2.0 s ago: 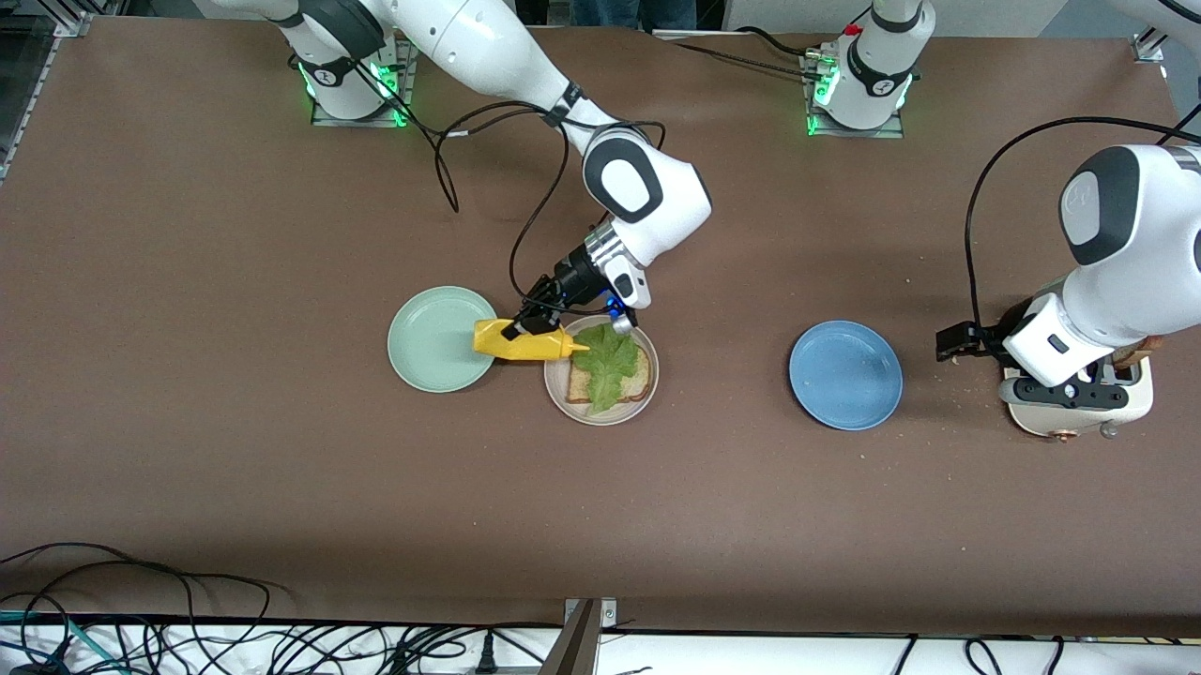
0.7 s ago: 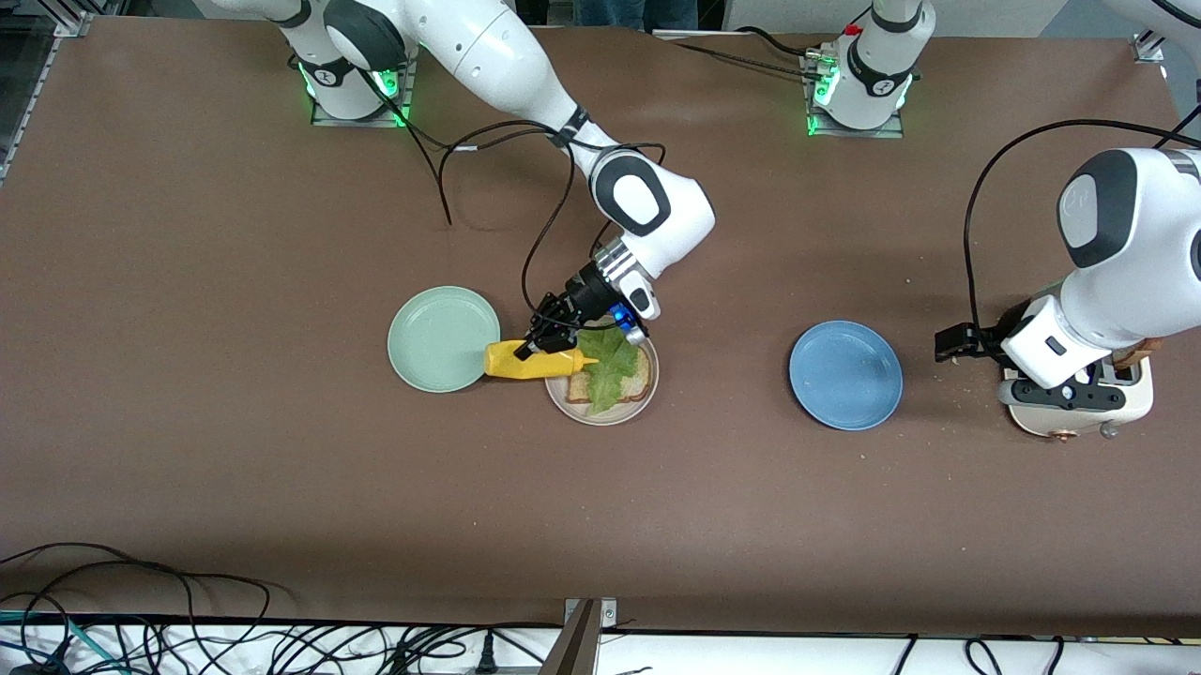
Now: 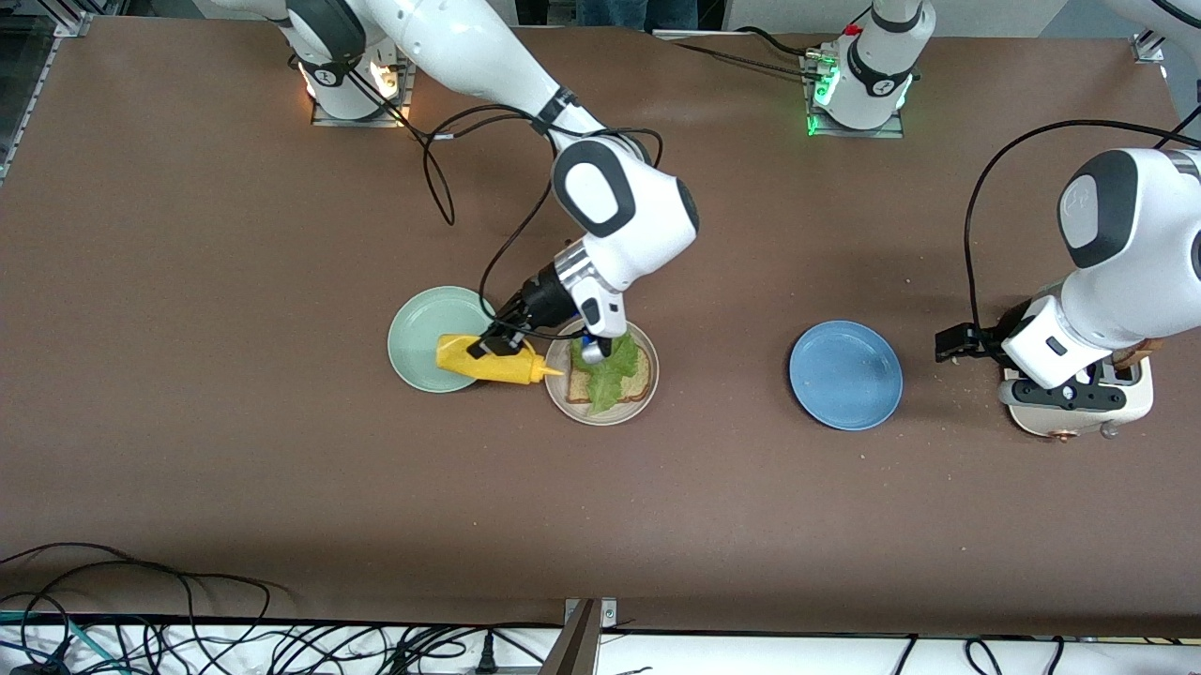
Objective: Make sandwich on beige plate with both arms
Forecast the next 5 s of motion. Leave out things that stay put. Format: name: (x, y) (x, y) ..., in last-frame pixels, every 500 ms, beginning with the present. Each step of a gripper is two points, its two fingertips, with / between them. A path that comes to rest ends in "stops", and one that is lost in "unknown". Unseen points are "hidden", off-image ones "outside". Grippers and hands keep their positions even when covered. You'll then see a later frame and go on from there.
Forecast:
yellow mustard bottle: (492, 360) (421, 363) (350, 367) (317, 356) (294, 341) (272, 325) (279, 324) (288, 324) (291, 330) (292, 349) (297, 364)
robot's left gripper: (939, 354)/(1000, 360) (941, 354)/(1002, 360) (941, 355)/(1002, 360) (941, 355)/(1002, 360) (1003, 355)/(1067, 362) (1109, 333)/(1176, 346) (1143, 314)/outside (1126, 315)/(1186, 327) (1110, 321)/(1157, 330) (1132, 325)/(1141, 327) (1157, 330)/(1163, 332)
robot's right gripper: (470, 352)/(471, 349) (398, 358)/(402, 354) (333, 353)/(339, 351) (261, 344)/(267, 342) (258, 328)/(264, 327) (273, 323)/(279, 322) (291, 320)/(296, 319) (298, 325)/(303, 323) (297, 327)/(302, 326) (296, 349)/(301, 349) (304, 361)/(309, 360)

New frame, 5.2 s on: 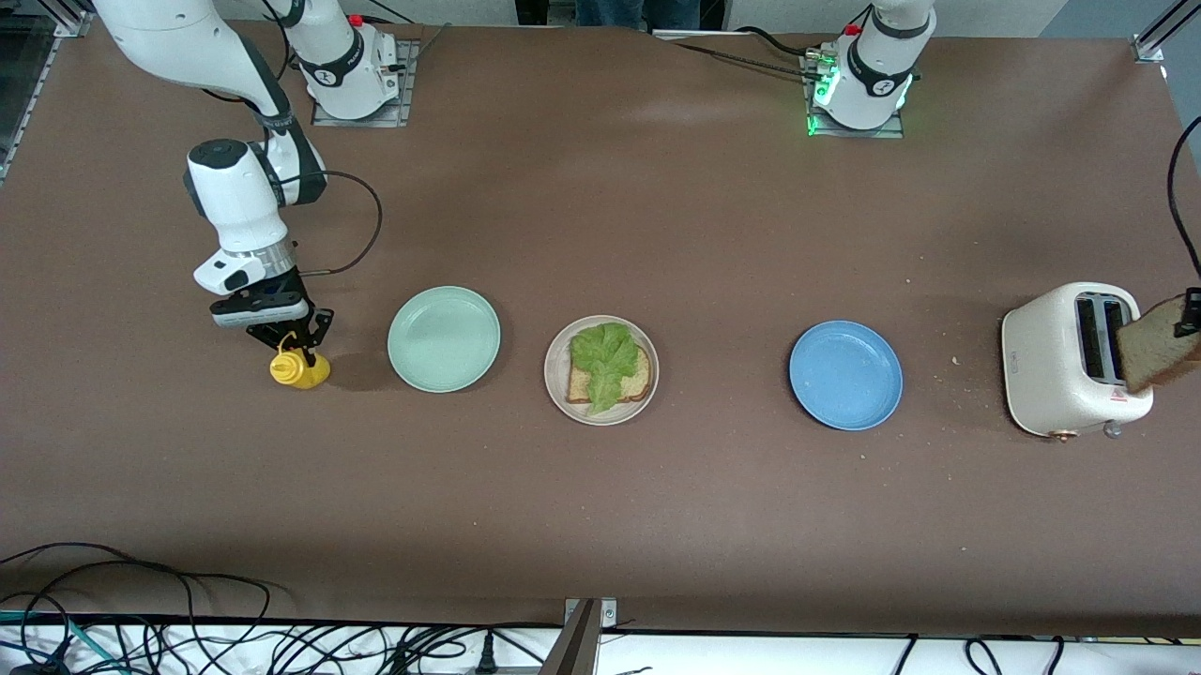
slice of toast: (1160, 345) (1134, 336) (975, 335) (827, 334) (746, 339) (672, 343) (628, 345) (608, 348) stops
robot's left gripper: (1179, 331)/(1186, 333) (1150, 323)/(1157, 325) (982, 321)/(986, 324) (841, 326)/(843, 329) (760, 326)/(761, 328) (681, 340)/(683, 342) (643, 339)/(645, 340) (620, 341)/(622, 342) (616, 343)/(618, 344) (618, 345)/(624, 348) (626, 348)/(648, 362)
robot's right gripper: (305, 366)/(310, 365) (300, 376)/(305, 376) (303, 384)/(308, 383) (301, 384)/(310, 383) (298, 386)/(313, 384) (285, 384)/(328, 378) (282, 383)/(330, 376) (286, 366)/(337, 360) (300, 353)/(349, 348) (300, 350)/(348, 346) (302, 342)/(351, 339)

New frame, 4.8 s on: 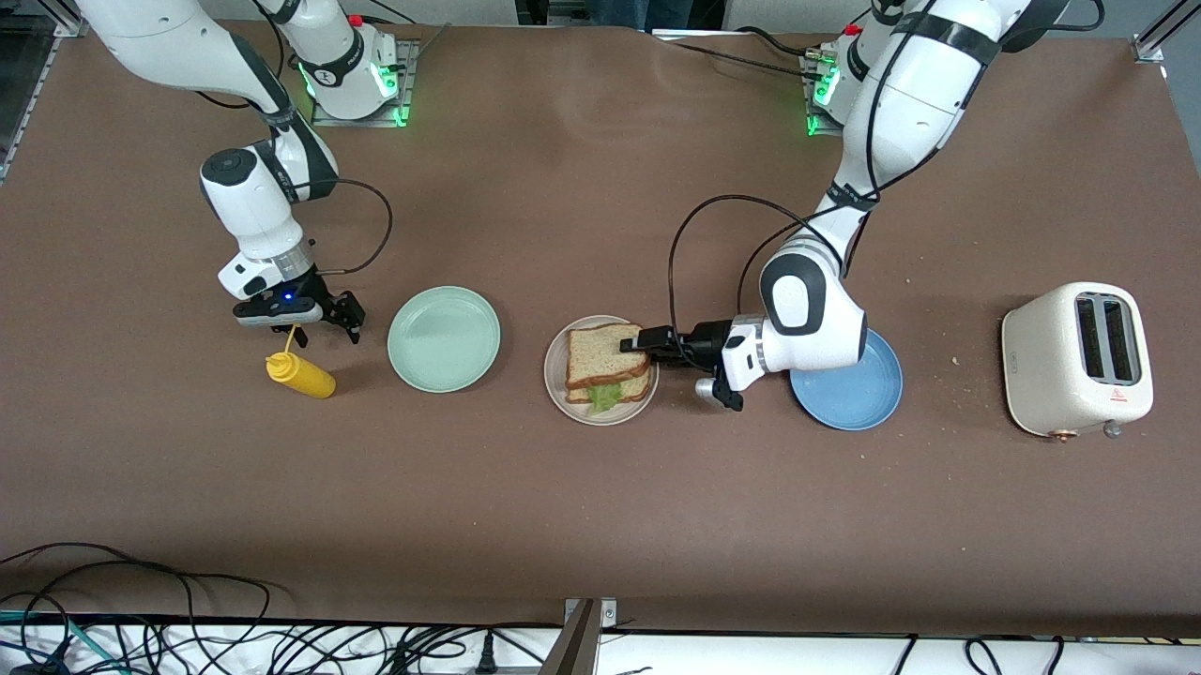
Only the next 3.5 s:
robot's left gripper: (621, 346)/(635, 355) (631, 351)/(654, 366) (645, 361)/(668, 376) (703, 366)/(739, 382) (775, 353)/(819, 366) (863, 354)/(919, 367) (922, 343)/(984, 352) (984, 287)/(1059, 294)
robot's right gripper: (305, 346)/(353, 342) (294, 337)/(344, 336) (285, 332)/(337, 333) (276, 335)/(331, 341) (264, 332)/(321, 341) (214, 324)/(275, 335) (151, 278)/(218, 292) (114, 218)/(182, 232)

